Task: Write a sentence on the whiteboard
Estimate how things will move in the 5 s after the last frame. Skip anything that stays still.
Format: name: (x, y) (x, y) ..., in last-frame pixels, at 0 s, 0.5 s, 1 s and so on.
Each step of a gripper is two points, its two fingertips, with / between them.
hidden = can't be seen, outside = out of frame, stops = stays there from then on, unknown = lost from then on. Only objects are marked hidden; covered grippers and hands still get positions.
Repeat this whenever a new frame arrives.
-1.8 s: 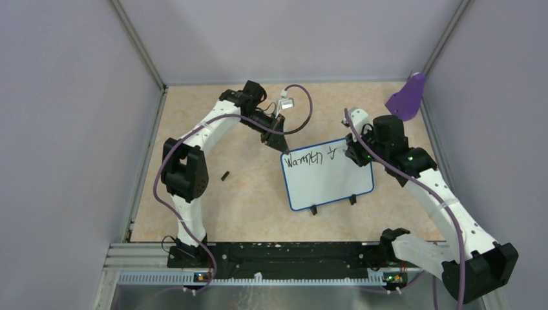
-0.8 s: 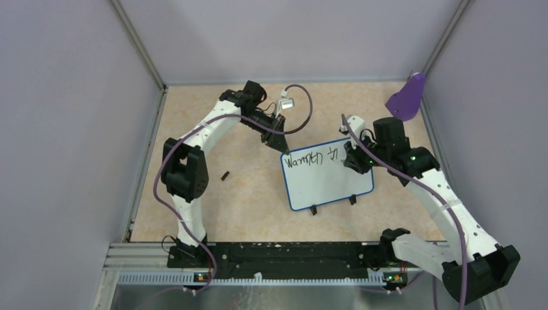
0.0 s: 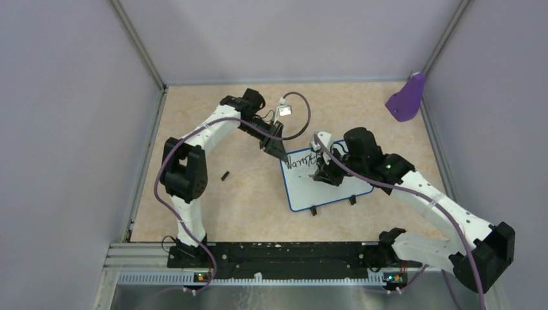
marker pen: (314, 177) (308, 181) (307, 182) (306, 184) (306, 181) (305, 175) (303, 174) (301, 174) (301, 178) (301, 182) (301, 183)
robot's right gripper: (314, 176)/(314, 175) (307, 180)/(307, 179) (305, 182)/(305, 181) (305, 184)/(306, 182) (305, 182)/(306, 180) (304, 174)/(304, 173) (305, 174)/(305, 172) (302, 173)/(303, 172) (303, 179)/(304, 177) (303, 190)/(303, 188) (301, 180)/(302, 178)

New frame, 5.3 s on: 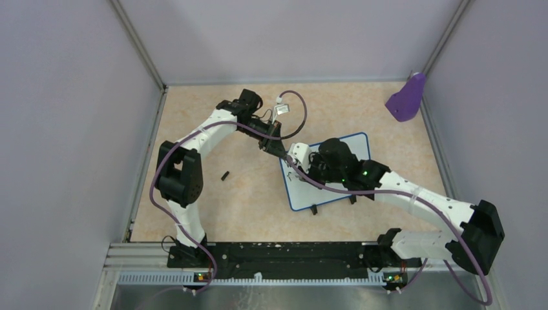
robot's right gripper: (300, 177)/(301, 175) (303, 175)/(304, 174) (306, 177)/(307, 176) (309, 175)/(309, 173) (307, 175)/(307, 173) (307, 176)/(307, 175) (309, 176)/(309, 174) stops

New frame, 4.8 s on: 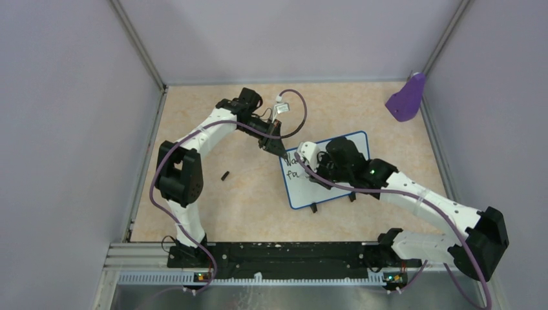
marker pen: (307, 176) (309, 173) (309, 174) (310, 175) (311, 172) (313, 173) (313, 173) (314, 172) stops
robot's right gripper: (311, 177)/(311, 175) (313, 173)/(313, 172) (312, 174)/(313, 172) (313, 176)/(313, 174) (313, 172)/(314, 170) (316, 175)/(317, 173) (316, 173)/(317, 171) (317, 172)/(318, 170) (319, 178)/(320, 176) (322, 172)/(323, 171) (319, 171)/(320, 169)

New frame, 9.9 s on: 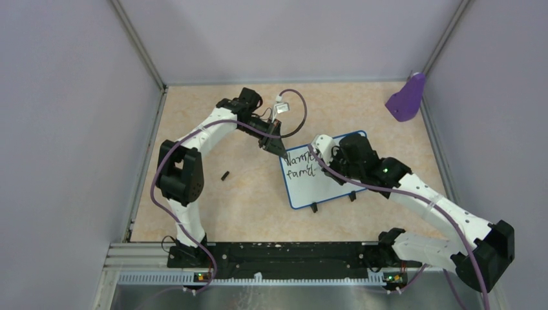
marker pen: (322, 170) (325, 172) (325, 168) (325, 172) (323, 177) (323, 178) (335, 175) (337, 174) (339, 167) stops
robot's right gripper: (327, 171)/(328, 170) (329, 174)/(330, 173) (330, 168)/(331, 167) (330, 171)/(331, 169) (328, 181)/(329, 180) (322, 180)/(323, 178) (337, 173)/(338, 172) (336, 175)/(337, 174) (340, 167)/(341, 166) (342, 164)/(343, 163) (341, 172)/(342, 171)

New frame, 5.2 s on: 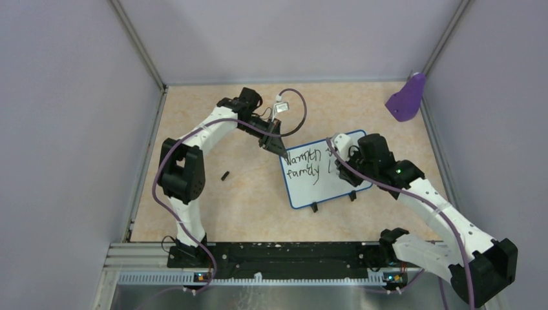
marker pen: (339, 171) (342, 168) (342, 167) (342, 169) (343, 168) (343, 166) (345, 166) (347, 166) (346, 166) (347, 167) (351, 163)
robot's right gripper: (341, 174)/(342, 173) (346, 169)/(347, 168) (345, 168)/(346, 167) (346, 173)/(347, 171) (347, 170)/(349, 169) (345, 165)/(346, 164) (350, 169)/(351, 168) (348, 165)/(349, 164) (351, 168)/(352, 167) (354, 168)/(355, 167) (356, 162)/(357, 161)

